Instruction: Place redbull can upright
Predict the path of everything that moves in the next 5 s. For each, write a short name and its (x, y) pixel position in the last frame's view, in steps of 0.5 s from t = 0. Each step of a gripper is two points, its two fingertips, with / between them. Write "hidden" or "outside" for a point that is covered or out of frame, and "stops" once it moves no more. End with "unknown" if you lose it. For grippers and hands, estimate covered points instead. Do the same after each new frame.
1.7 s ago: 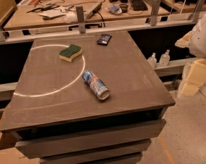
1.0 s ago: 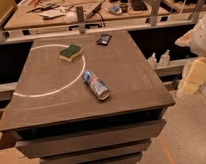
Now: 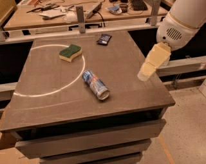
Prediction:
blue and silver Red Bull can: (96, 85) (96, 85) (96, 85) (96, 85) (96, 85) (96, 85) (96, 85) (96, 85) (96, 85) (95, 84) (93, 79)
robot gripper with yellow fingers: (142, 78)/(161, 46) (131, 73)/(160, 48) (119, 73)/(152, 53) (106, 75)/(142, 58) (94, 78)/(137, 62) (85, 84)/(128, 67) (75, 88)/(117, 69) (69, 90)/(108, 71) (74, 88)/(102, 74) (80, 85)/(96, 76) (80, 79)/(91, 72)

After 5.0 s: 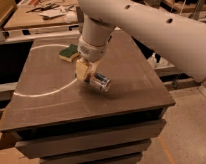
blue and silver Red Bull can: (93, 79) (95, 72) (99, 69) (104, 68) (109, 68) (112, 66) (116, 63) (113, 62) (110, 68) (110, 70) (110, 74)
robot gripper with yellow fingers: (80, 79)/(91, 72) (83, 69)/(92, 65) (87, 65)/(96, 61) (93, 63)/(100, 59) (98, 61)/(105, 57) (104, 59)/(110, 55) (110, 56)/(115, 53) (106, 57)/(115, 52) (104, 64)/(115, 57) (103, 67)/(115, 60) (104, 70)/(116, 64)

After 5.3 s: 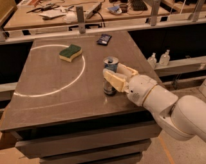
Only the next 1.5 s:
robot gripper with yellow fingers: (105, 72)/(117, 66) (107, 79)/(128, 67) (108, 86)/(139, 69) (110, 91)/(146, 70)

